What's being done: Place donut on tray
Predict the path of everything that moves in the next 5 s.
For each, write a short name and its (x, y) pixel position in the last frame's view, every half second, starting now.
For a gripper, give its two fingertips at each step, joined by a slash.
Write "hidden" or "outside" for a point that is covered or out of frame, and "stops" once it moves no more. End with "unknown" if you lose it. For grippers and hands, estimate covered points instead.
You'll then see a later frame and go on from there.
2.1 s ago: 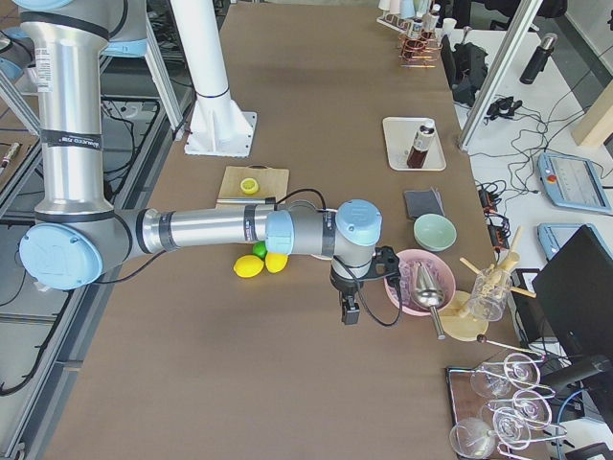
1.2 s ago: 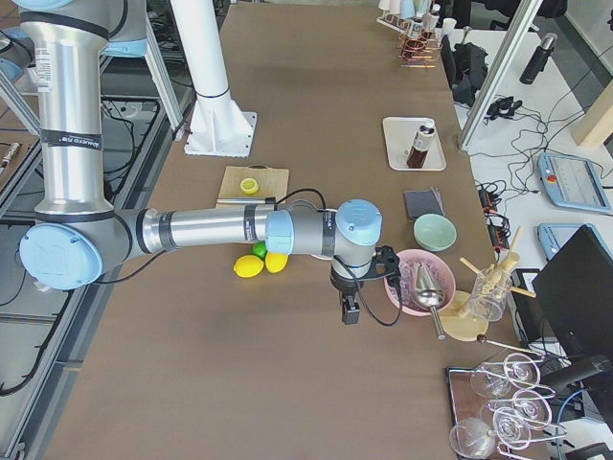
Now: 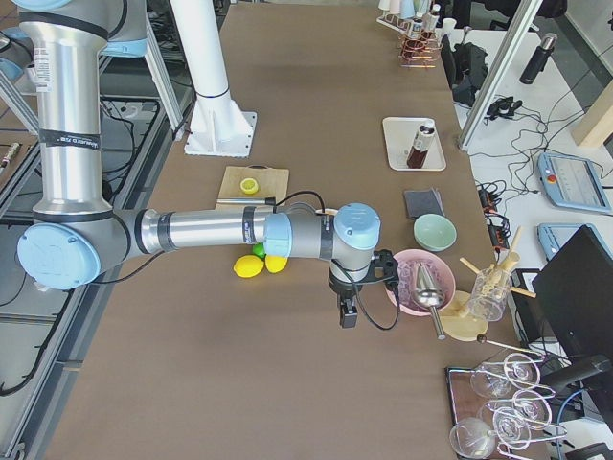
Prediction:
white plate: (329, 235) (329, 235) (329, 235) (329, 235) (329, 235) (329, 235) (335, 224) (350, 196) (365, 169) (374, 134) (373, 104)
yellow donut: hidden hidden hidden hidden hidden hidden (336, 217) (352, 191) (368, 165) (378, 132) (378, 104)
robot's left gripper: outside outside outside outside/(351, 2) outside/(351, 3) outside/(351, 3) outside/(351, 3) outside/(352, 3) (359, 2)/(357, 7) (364, 21)/(366, 23) (358, 46)/(363, 47)
robot's right gripper: (338, 289)/(344, 322) (344, 278)/(348, 311) (348, 263)/(346, 292) (344, 252)/(340, 280) (339, 242)/(334, 268) (332, 249)/(326, 271) (328, 253)/(326, 261) (328, 244)/(328, 245) (348, 203)/(348, 204) (363, 153)/(362, 153) (354, 106)/(353, 107)

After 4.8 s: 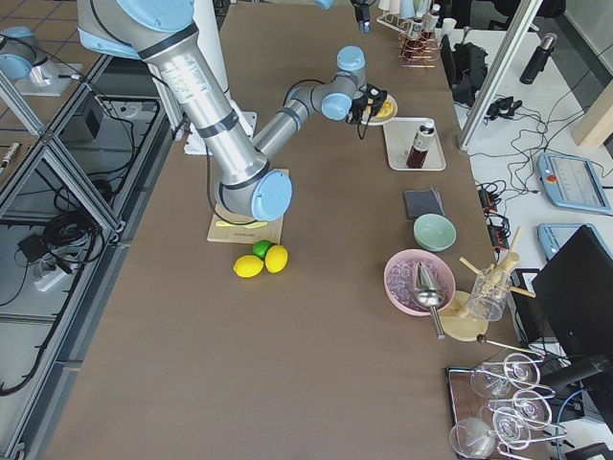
white plate: (375, 108) (370, 97) (365, 85) (362, 77) (364, 77) (366, 80) (368, 83) (392, 98) (420, 114) (418, 123) (416, 132)
yellow donut: (380, 108) (375, 97) (369, 86) (366, 78) (368, 77) (371, 80) (374, 84) (398, 98) (425, 113) (423, 122) (420, 131)
robot's left gripper: (361, 35)/(366, 36) (354, 59)/(359, 59) (351, 64)/(356, 64) (352, 67)/(352, 67) (351, 67)/(352, 67) (351, 67)/(351, 67) (355, 73)/(355, 73) (377, 89)/(377, 89) (399, 106)/(400, 107) (402, 121)/(402, 121) (389, 114)/(396, 117)
robot's right gripper: (359, 123)/(359, 124) (348, 93)/(348, 94) (345, 90)/(345, 90) (345, 88)/(344, 88) (346, 86)/(345, 87) (348, 85)/(346, 88) (352, 78)/(344, 90) (360, 89)/(352, 107) (375, 126)/(371, 145) (379, 149)/(379, 170) (381, 156)/(380, 176)

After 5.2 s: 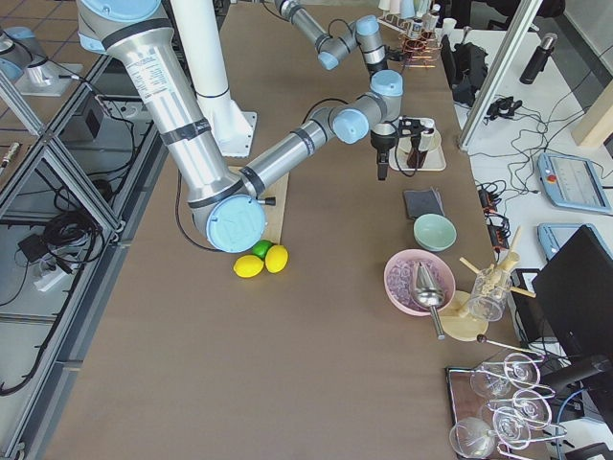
robot's left gripper: (380, 101)/(389, 105) (359, 53)/(364, 59) (355, 14)/(353, 23) outside outside outside outside outside stops
robot's right gripper: (382, 159)/(382, 180) (392, 188)/(394, 211) (394, 246)/(403, 273) (376, 289)/(385, 322) (360, 307)/(366, 342) stops

